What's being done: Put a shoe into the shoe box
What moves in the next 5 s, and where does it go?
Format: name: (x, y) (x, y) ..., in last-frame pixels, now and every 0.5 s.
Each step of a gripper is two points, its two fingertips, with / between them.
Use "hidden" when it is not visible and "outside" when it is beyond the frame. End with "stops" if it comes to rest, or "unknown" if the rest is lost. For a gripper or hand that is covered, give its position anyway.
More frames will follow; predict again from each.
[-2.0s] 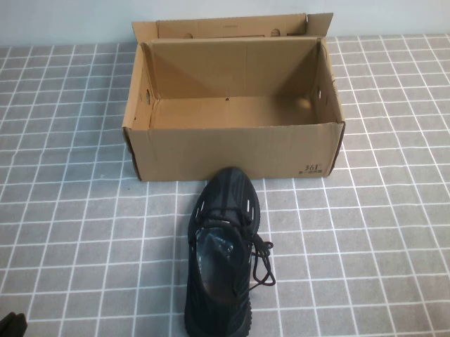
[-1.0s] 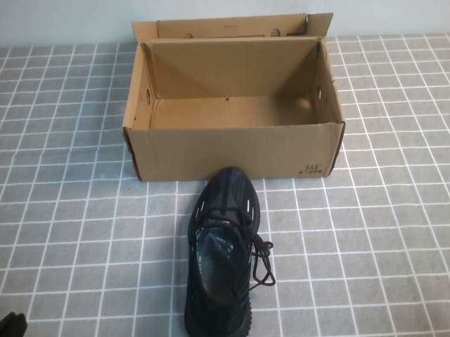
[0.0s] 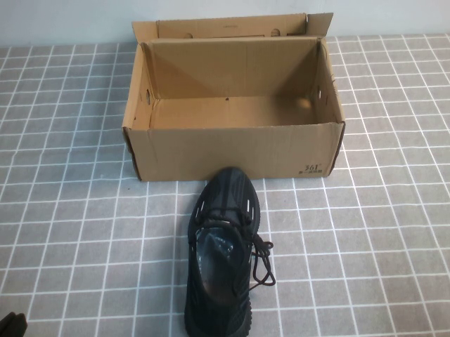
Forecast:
black lace-up shoe: (222, 254) (222, 254) (222, 254) (222, 254) (222, 254) (222, 254) (222, 254) (225, 256) (234, 261) (246, 244) (257, 201)
robot's right gripper: outside outside outside (296, 268)/(296, 268) (210, 245)/(218, 215) (219, 237)/(225, 207) (219, 231)/(224, 206) (217, 231)/(220, 215) (222, 227)/(223, 226) (258, 192)/(259, 191) (259, 132)/(259, 131)

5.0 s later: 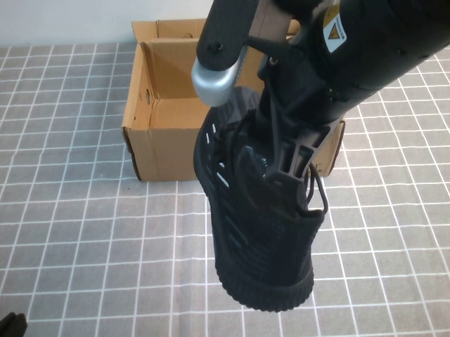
black lace-up shoe: (257, 201) (259, 206) (258, 202) (248, 161) (245, 111) (247, 104) (249, 98) (247, 97) (245, 95) (245, 90) (233, 75)
robot's left gripper: (18, 321)/(18, 321) (3, 295)/(3, 295) outside (51, 204)/(51, 204) (138, 120)/(138, 120) (213, 72)/(233, 90) (210, 73)/(253, 106) (213, 80)/(252, 115) (216, 74)/(243, 98) (221, 82)/(226, 86) (218, 84)/(222, 88)
robot's right gripper: (259, 132)/(259, 131) (260, 133)/(260, 133) (266, 127)/(266, 126) (246, 92)/(247, 92) (255, 41)/(255, 40) (262, 50)/(263, 50) (261, 45)/(262, 45) (259, 44)/(260, 44) (259, 44)/(260, 44) (258, 48)/(258, 48) (241, 53)/(257, 46)

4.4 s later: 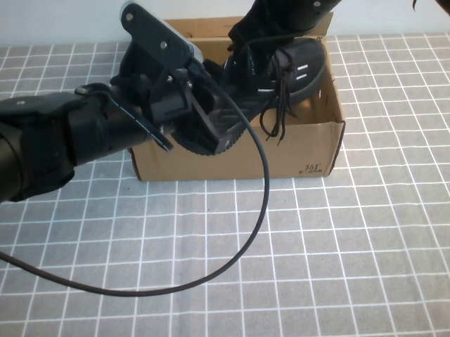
black lace-up shoe: (247, 93) (235, 78) (223, 63) (231, 58) (236, 60) (238, 79) (239, 86) (238, 95) (235, 103) stops
robot's left gripper: (220, 80)/(231, 89) (219, 82)/(223, 86) (206, 56)/(210, 59) (202, 25)/(205, 28) (214, 23)/(216, 26) (219, 48)/(221, 51) (220, 62)/(221, 65) (218, 64)/(219, 66) (202, 55)/(211, 72) (186, 17)/(190, 20) outside
robot's right gripper: (257, 48)/(258, 48) (248, 51)/(255, 47) (246, 26)/(263, 19) outside (435, 66)/(435, 66) (441, 78)/(441, 78) (435, 81)/(436, 81) (431, 83)/(431, 83) (430, 84)/(430, 84) (426, 86)/(426, 86) (439, 79)/(439, 79)

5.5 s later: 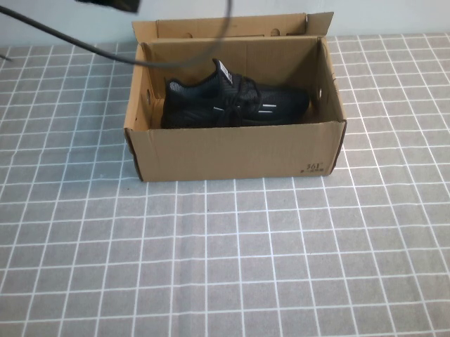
robot's left gripper: (142, 5)/(142, 5) (178, 68)/(186, 70) (170, 64)/(188, 68) (171, 80)/(189, 84) (186, 77)/(187, 77) (193, 62)/(193, 62) (177, 63)/(201, 74) (150, 18)/(155, 19) outside (7, 81)/(8, 81) (5, 244)/(5, 244)

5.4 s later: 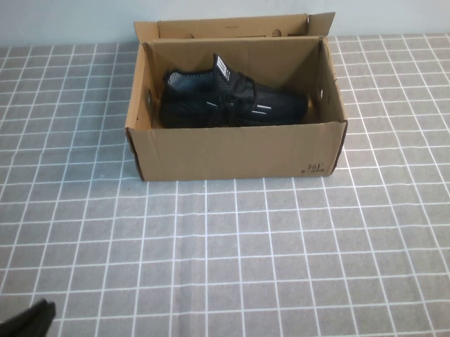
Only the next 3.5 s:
robot's left gripper: (48, 306)/(48, 306) (53, 316)/(53, 316) (53, 317)/(53, 317) (53, 317)/(53, 317) (53, 318)/(53, 318) (53, 318)/(53, 318) (14, 281)/(14, 281) (18, 316)/(18, 316)

